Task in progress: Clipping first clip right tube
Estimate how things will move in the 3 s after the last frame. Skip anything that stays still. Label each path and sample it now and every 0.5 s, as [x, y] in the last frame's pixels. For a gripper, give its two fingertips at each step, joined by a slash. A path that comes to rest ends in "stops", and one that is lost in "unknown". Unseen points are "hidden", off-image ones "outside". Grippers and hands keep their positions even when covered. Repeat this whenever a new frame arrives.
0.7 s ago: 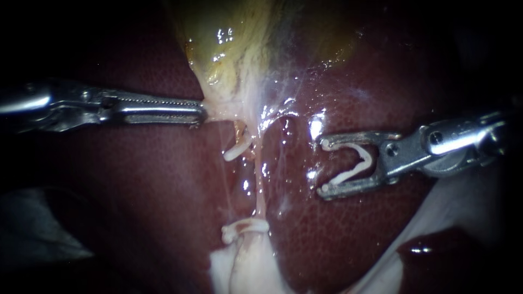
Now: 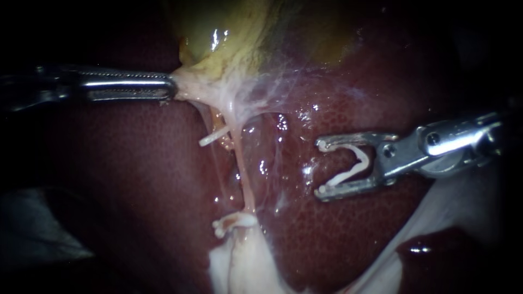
white surgical clip: [345, 166] [295, 191] [266, 196] [249, 204] [244, 212] [243, 219] [241, 218]
right gripper: [317, 142]/[315, 195] [268, 168]/[266, 217] [240, 177]/[238, 221] [225, 189]/[217, 229] [217, 198]/[220, 234] [213, 208]/[217, 239] [212, 219]/[216, 229]

